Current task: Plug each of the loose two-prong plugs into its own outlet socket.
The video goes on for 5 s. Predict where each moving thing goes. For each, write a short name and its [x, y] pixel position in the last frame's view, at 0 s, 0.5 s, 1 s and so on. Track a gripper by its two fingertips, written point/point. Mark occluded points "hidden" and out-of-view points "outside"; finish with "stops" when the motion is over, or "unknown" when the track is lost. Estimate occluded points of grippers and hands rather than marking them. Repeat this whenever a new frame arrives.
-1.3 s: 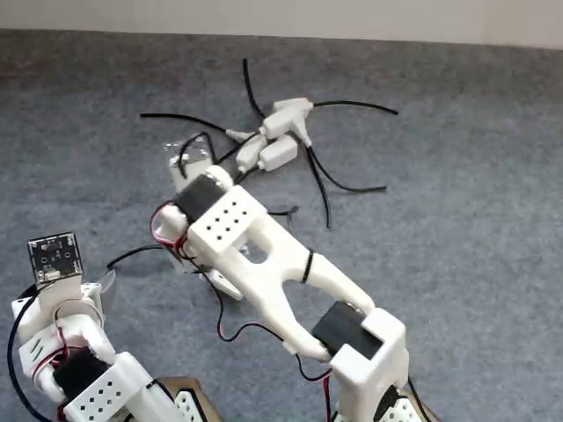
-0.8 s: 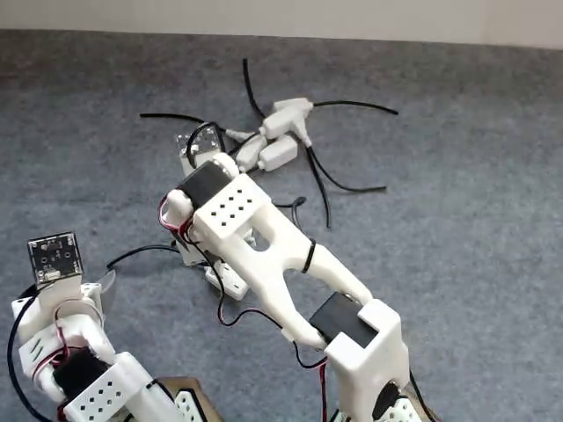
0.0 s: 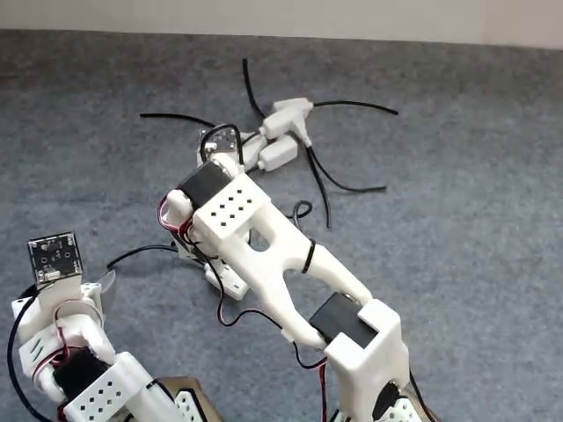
white outlet socket with black cord: [227, 280] [227, 280] [226, 280] [226, 280] [225, 280] [227, 280] [230, 279] [234, 281] [239, 282] stops
left gripper: [104, 271]/[114, 271] [104, 271]/[114, 271] [104, 271]/[114, 271] [104, 271]/[114, 271] [104, 271]/[114, 271] [103, 271]/[112, 271] [100, 272]/[110, 272] [98, 271]/[108, 272] [96, 271]/[106, 272] [104, 268]/[120, 270] [126, 262]/[158, 267]
right gripper: [212, 266]/[230, 261] [212, 267]/[230, 262] [212, 268]/[230, 263] [212, 269]/[230, 265] [212, 275]/[230, 270] [214, 272]/[231, 267] [219, 269]/[235, 264] [222, 271]/[239, 266] [225, 274]/[242, 268] [247, 267]/[267, 261] [296, 248]/[324, 240]

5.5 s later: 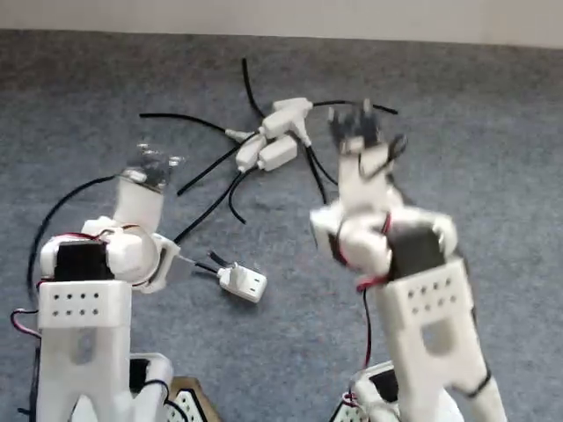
white outlet socket with black cord: [243, 283] [243, 283] [243, 283] [243, 283] [243, 283] [243, 283] [243, 283] [243, 281] [236, 270] [212, 288] [194, 258]
white two-prong plug with black cord: [236, 274] [236, 274] [236, 274] [236, 274] [236, 274] [236, 274] [236, 274] [241, 267] [228, 245] [201, 261] [179, 237]
left gripper: [148, 255]/[195, 264] [156, 264]/[213, 284] [164, 273]/[230, 304] [176, 268]/[227, 293] [189, 261]/[218, 274] [172, 261]/[205, 281] [167, 274]/[207, 299] [220, 256]/[251, 277] [217, 213]/[229, 223] [181, 225]/[192, 233] [170, 201]/[183, 209]
right gripper: [345, 229]/[380, 220] [340, 257]/[370, 249] [335, 286]/[361, 277] [334, 293]/[359, 284] stops

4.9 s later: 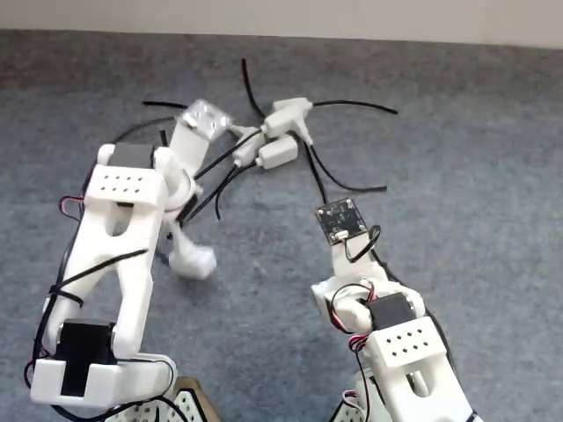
white outlet socket with black cord: [193, 261] [199, 244] [205, 226] [205, 226] [206, 226] [209, 226] [209, 229] [209, 233] [217, 248] [218, 237] [218, 237]
white two-prong plug with black cord: [179, 237] hidden hidden [198, 220] [199, 219] [205, 218] [206, 229] [208, 238] [224, 270] [224, 258] [224, 258]
left gripper: [165, 209]/[175, 217] [192, 166]/[215, 178] [220, 123]/[255, 139] [92, 123]/[150, 118] [130, 181]/[180, 207] [166, 184]/[206, 207] [179, 184]/[214, 202] [182, 219]/[215, 239] [181, 243]/[214, 267] [186, 225]/[219, 247] [194, 227]/[225, 251]

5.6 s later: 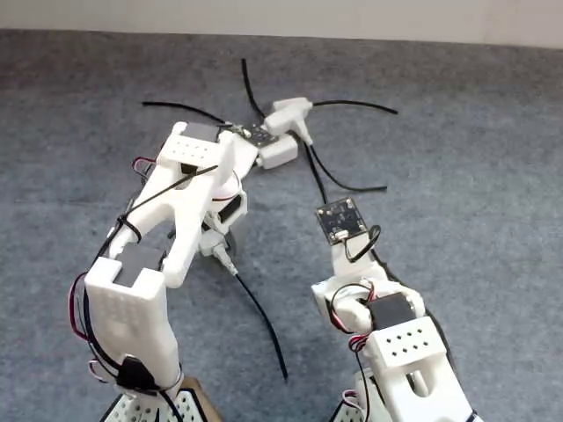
white outlet socket with black cord: [217, 237] [212, 235] [239, 174] [274, 120] [260, 121] stops
white two-prong plug with black cord: [224, 258] [224, 252] [259, 200] [293, 138] [274, 139] stops
left gripper: [202, 229]/[233, 255] [203, 226]/[222, 241] [230, 164]/[251, 182] [263, 114]/[283, 130] [230, 112]/[274, 139] [190, 139]/[247, 167] [155, 212]/[188, 229] [141, 272]/[155, 279] [142, 277]/[152, 281] [141, 263]/[151, 265] [142, 261]/[153, 263]
right gripper: [334, 295]/[359, 286] [334, 295]/[359, 286] [334, 295]/[359, 286] [330, 295]/[354, 285] [334, 293]/[357, 283] [351, 282]/[373, 274] [377, 262]/[398, 259] [394, 263]/[409, 261] [388, 269]/[401, 268] [385, 261]/[398, 261] [384, 262]/[397, 262]

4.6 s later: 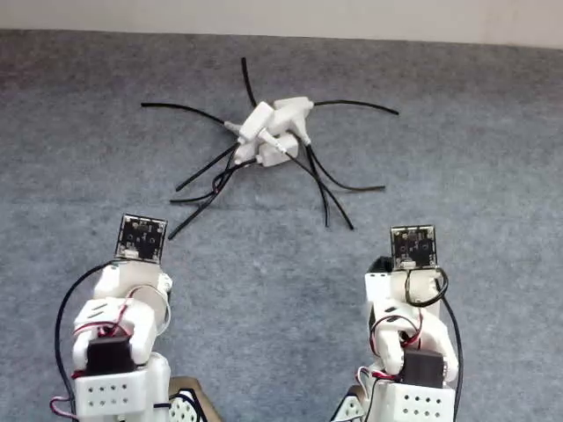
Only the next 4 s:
right gripper: [384, 258]/[398, 258] [383, 263]/[397, 263] [382, 268]/[395, 267] stops

